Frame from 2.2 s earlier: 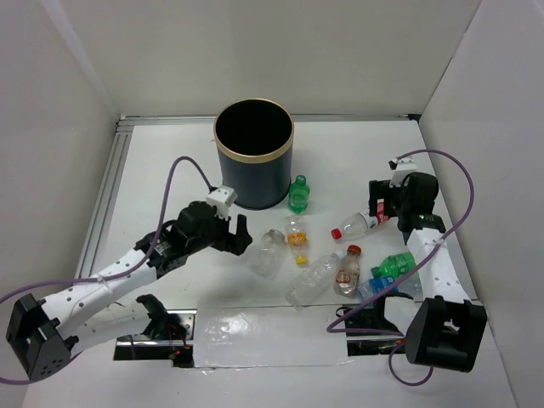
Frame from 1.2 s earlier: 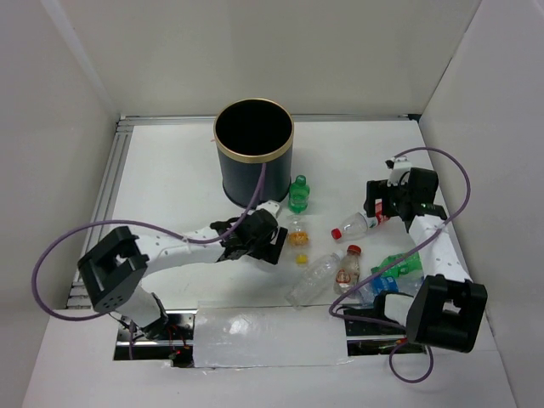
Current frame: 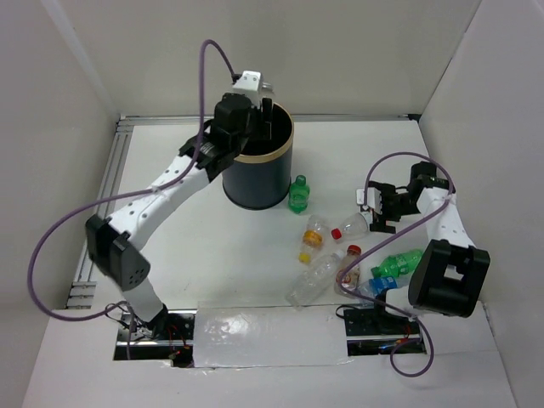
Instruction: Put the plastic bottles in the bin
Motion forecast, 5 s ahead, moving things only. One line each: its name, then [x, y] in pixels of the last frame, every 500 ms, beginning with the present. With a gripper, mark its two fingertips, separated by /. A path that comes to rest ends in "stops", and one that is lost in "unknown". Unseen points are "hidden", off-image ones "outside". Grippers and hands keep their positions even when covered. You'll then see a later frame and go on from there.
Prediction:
short clear bottle with silver cap: [260, 105] [265, 142] [265, 149] hidden hidden hidden hidden hidden hidden hidden hidden
clear bottle with red cap and red label: [361, 223] [362, 222] [344, 171] [288, 111] [241, 141] [258, 144] [261, 146] stops
tall clear bottle with white cap: [314, 280] [314, 280] [314, 279] [313, 278] [314, 276] [303, 242] [253, 139] [238, 95] [243, 116] hidden hidden
small green bottle: [298, 195] [298, 195] [298, 195] [298, 195] [298, 195] [298, 195] [298, 195] [298, 195] [307, 190] [307, 145] [275, 96]
brownish bottle with wide red cap: [348, 271] [348, 271] [348, 271] [348, 271] [352, 273] [359, 277] stops
robot's left gripper: [247, 117]/[270, 120] [245, 133]/[275, 142] [270, 249]/[283, 268] [290, 263]/[305, 286] [307, 276]/[317, 292] [295, 270]/[300, 278] [236, 148]/[247, 152] [229, 100]/[241, 99] [230, 121]/[259, 123] [260, 197]/[280, 217] [290, 228]/[310, 247]
robot's right gripper: [370, 227]/[369, 199] [370, 237]/[365, 212] [369, 189]/[367, 176] [260, 92]/[262, 76] [250, 105]/[262, 87] [325, 163]/[338, 149] [314, 212]/[320, 190] [299, 206]/[306, 186] [292, 196]/[296, 186] [336, 121]/[344, 103] [257, 122]/[262, 101]

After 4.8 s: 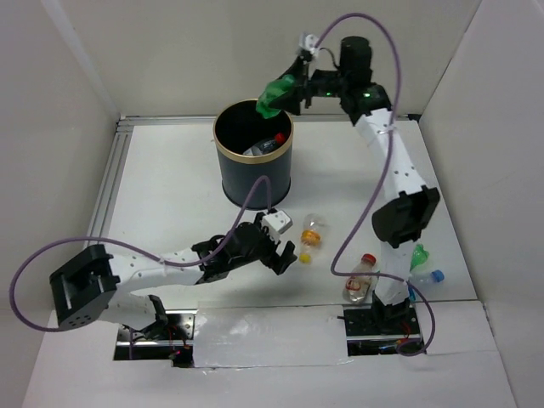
bottle with yellow cap and orange label: [310, 238] [314, 231] [358, 185] [369, 168] [347, 134] [322, 100] [264, 106] [249, 138] stops
brownish bottle with wide red cap: [359, 277] [359, 277] [359, 277] [359, 277] [359, 277] [359, 277] [359, 277] [360, 277] [352, 276] [327, 271] [299, 252]
robot's left gripper: [278, 236]/[296, 256] [316, 225]/[338, 240] [314, 237]/[324, 244] [291, 242]/[311, 256] [282, 254]/[303, 268] [290, 262]/[310, 277] [304, 264]/[323, 280] [326, 268]/[343, 285] [348, 270]/[366, 286] [356, 273]/[366, 281] [299, 244]/[309, 252]
robot's right gripper: [269, 103]/[272, 85] [292, 120]/[305, 101] [363, 162]/[385, 144] [367, 162]/[385, 151] [362, 170]/[370, 162] [335, 117]/[343, 101] [243, 129]/[245, 113] [274, 115]/[287, 93] [350, 191]/[368, 181] [369, 199]/[390, 191] [384, 212]/[405, 205]

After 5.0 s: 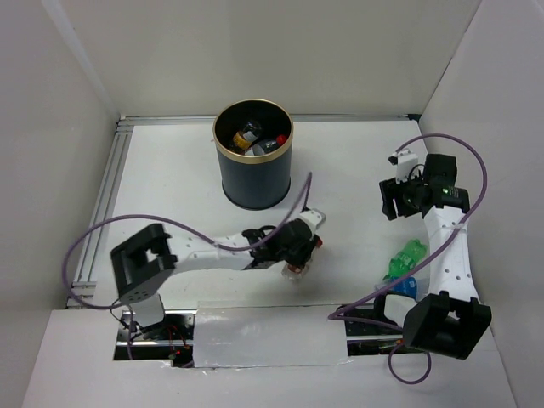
brownish bottle with wide red cap: [302, 258] [269, 170] [242, 117] [234, 112] [241, 130] [241, 137] stops
large green bottle: [405, 260] [405, 261] [405, 262] [405, 262] [405, 264] [405, 262] [405, 258] [392, 224] [341, 131] [262, 132] [240, 146]
robot's left gripper: [300, 249]/[310, 257] [265, 126]/[280, 129] [224, 111]/[238, 109] [219, 112]/[241, 108] [225, 117]/[255, 116] [253, 168]/[282, 179] [261, 197]/[287, 208] [262, 217]/[288, 229] [259, 244]/[283, 256] [252, 253]/[275, 264] [257, 255]/[280, 269]
robot's right gripper: [384, 211]/[403, 204] [388, 224]/[413, 220] [391, 235]/[417, 234] [403, 240]/[430, 236] [408, 247]/[412, 219] [415, 251]/[411, 226] [414, 272]/[408, 248] [405, 253]/[402, 237] [320, 128]/[323, 108] [246, 120]/[253, 91] [346, 112]/[347, 108]

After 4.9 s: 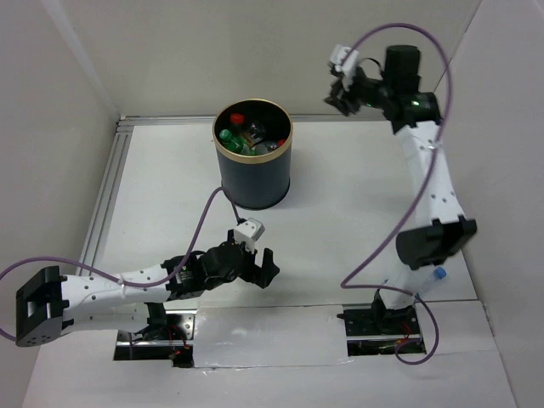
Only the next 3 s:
clear bottle with blue label: [410, 285] [410, 285] [410, 285] [408, 284] [408, 180] [308, 97] [258, 109]
robot's left gripper: [256, 255]/[279, 268] [267, 256]/[289, 272] [271, 256]/[292, 272] [269, 255]/[291, 271] [268, 254]/[290, 269] [262, 254]/[284, 268] [249, 251]/[273, 263]
robot's right gripper: [322, 102]/[329, 88] [412, 272]/[410, 250] [417, 288]/[410, 267] [414, 298]/[409, 286] [404, 193]/[404, 189] [302, 91]/[303, 86] [248, 116]/[258, 93]

